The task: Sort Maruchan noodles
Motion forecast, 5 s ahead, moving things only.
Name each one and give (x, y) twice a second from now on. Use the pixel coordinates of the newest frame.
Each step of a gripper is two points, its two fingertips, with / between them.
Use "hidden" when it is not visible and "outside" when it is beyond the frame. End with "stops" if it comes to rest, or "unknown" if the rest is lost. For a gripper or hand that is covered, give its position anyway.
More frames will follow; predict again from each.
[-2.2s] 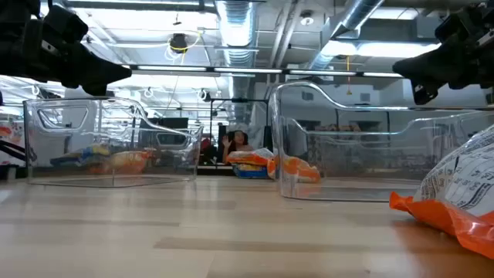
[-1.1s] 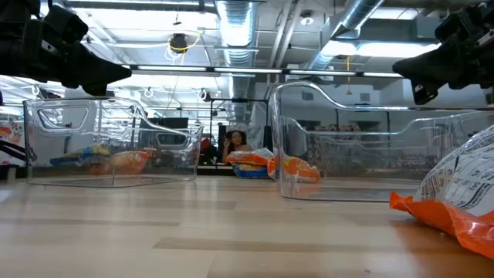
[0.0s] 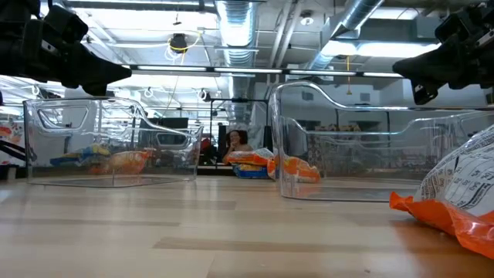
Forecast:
robot's right gripper: (397, 70)/(394, 72) (397, 70)/(394, 72) (397, 70)/(394, 72) (397, 70)/(394, 72) (397, 70)/(394, 72) (397, 70)/(394, 72) (396, 67)/(394, 69) (385, 2)/(384, 5) (295, 87)/(302, 93) (276, 144)/(286, 145) (284, 158)/(293, 154)

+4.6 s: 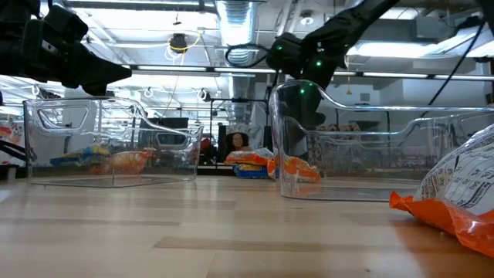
orange ramen packet: (294, 168) (294, 168) (297, 169) (298, 169) (307, 147) (324, 110) (347, 111) (362, 145) (360, 171) stops
robot's right gripper: (278, 148)/(288, 146) (283, 157)/(293, 153) (289, 166)/(299, 163) (292, 166)/(295, 165) (284, 150)/(284, 150) (304, 94)/(304, 94) (365, 109)/(365, 109) (359, 112)/(363, 111) (287, 89)/(296, 94) (248, 125)/(260, 126) (252, 144)/(264, 144)

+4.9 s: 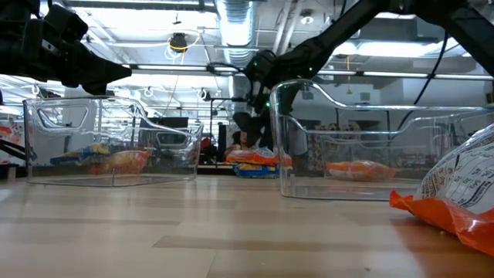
orange ramen packet: (256, 158) (258, 157) (260, 155) (299, 145) (348, 132) (397, 119) (408, 130) (410, 146) (411, 159) stops
robot's left gripper: (129, 76)/(129, 76) (129, 76)/(129, 76) (129, 76)/(129, 76) (129, 76)/(129, 76) (129, 76)/(129, 76) (129, 76)/(129, 76) (129, 76)/(129, 76) (129, 76)/(129, 76) (131, 57)/(131, 57) (138, 53)/(139, 52) (114, 102)/(126, 104)
robot's right gripper: (250, 144)/(262, 143) (260, 151)/(272, 150) (264, 147)/(265, 147) (272, 107)/(272, 107) (362, 90)/(362, 90) (406, 96)/(406, 95) (406, 103)/(412, 100) (344, 90)/(352, 92) (323, 68)/(327, 75) (320, 79)/(324, 84) (311, 101)/(316, 105)

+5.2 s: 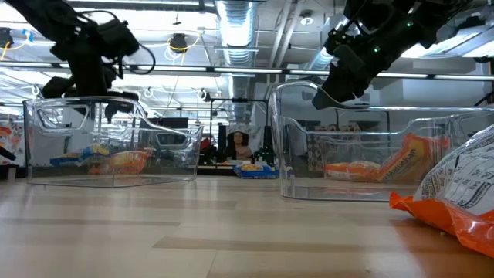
blue ramen packet: (86, 157) (86, 157) (81, 157) (83, 157) (90, 158) (90, 159) (90, 159) (90, 160) (90, 161) (100, 147) (148, 93)
robot's left gripper: (97, 116)/(111, 119) (94, 138)/(108, 142) (93, 142)/(106, 146) (96, 150)/(96, 150) (116, 111)/(116, 111) (104, 123)/(110, 124) (96, 142)/(113, 145) (96, 150)/(112, 153) (93, 160)/(93, 160) (115, 134)/(115, 134) (154, 82)/(154, 82)
robot's right gripper: (311, 102)/(316, 106) (307, 97)/(312, 101) stops

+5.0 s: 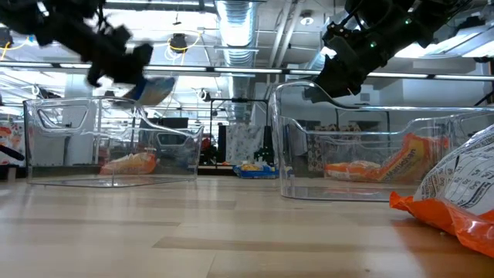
blue ramen packet: (148, 93) (148, 111) (143, 137) (134, 159) stops
orange ramen packet: (129, 164) (129, 164) (129, 164) hidden hidden hidden hidden (169, 110) (202, 84) (231, 79) (306, 91)
robot's left gripper: (154, 82)/(154, 82) (155, 56)/(155, 56) (157, 64)/(156, 61) (150, 98)/(160, 99) (133, 137)/(146, 138) (135, 156)/(148, 156) (146, 160)/(147, 160) (169, 105)/(169, 105) (204, 70)/(204, 70) (234, 65)/(234, 65) (307, 78)/(307, 78)
robot's right gripper: (305, 94)/(311, 99) (305, 94)/(311, 99) (305, 94)/(311, 99) (300, 95)/(306, 100) (291, 110)/(298, 115) (289, 106)/(296, 111) (288, 104)/(295, 109) (288, 104)/(295, 109) (292, 81)/(297, 86) (317, 15)/(321, 26) (322, 6)/(326, 18)

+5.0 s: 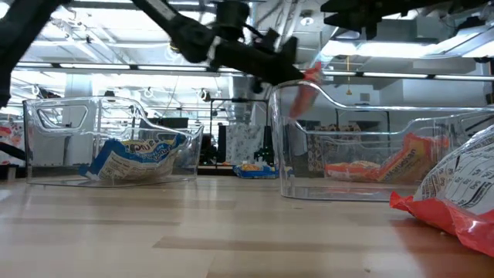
orange ramen packet: (306, 91) (349, 112) (357, 153) (357, 153) (357, 153) (357, 153) (357, 153) (357, 153) (358, 153) (362, 152) (363, 152)
robot's left gripper: (307, 78)/(307, 78) (350, 90)/(352, 89) (336, 87)/(346, 82) (274, 59)/(279, 52) (201, 25)/(201, 13) (182, 13)/outside (188, 28)/(188, 15) (188, 30)/(188, 18) (188, 33)/(189, 21) stops
robot's right gripper: (322, 6)/(326, 18) (322, 4)/(326, 16) (322, 4)/(326, 16) (322, 12)/(326, 24) (301, 39)/(308, 51) (266, 126)/(278, 128) (266, 156)/(278, 157) (271, 155)/(275, 156) (282, 170)/(282, 170) (283, 170)/(283, 170) (265, 161)/(266, 161)

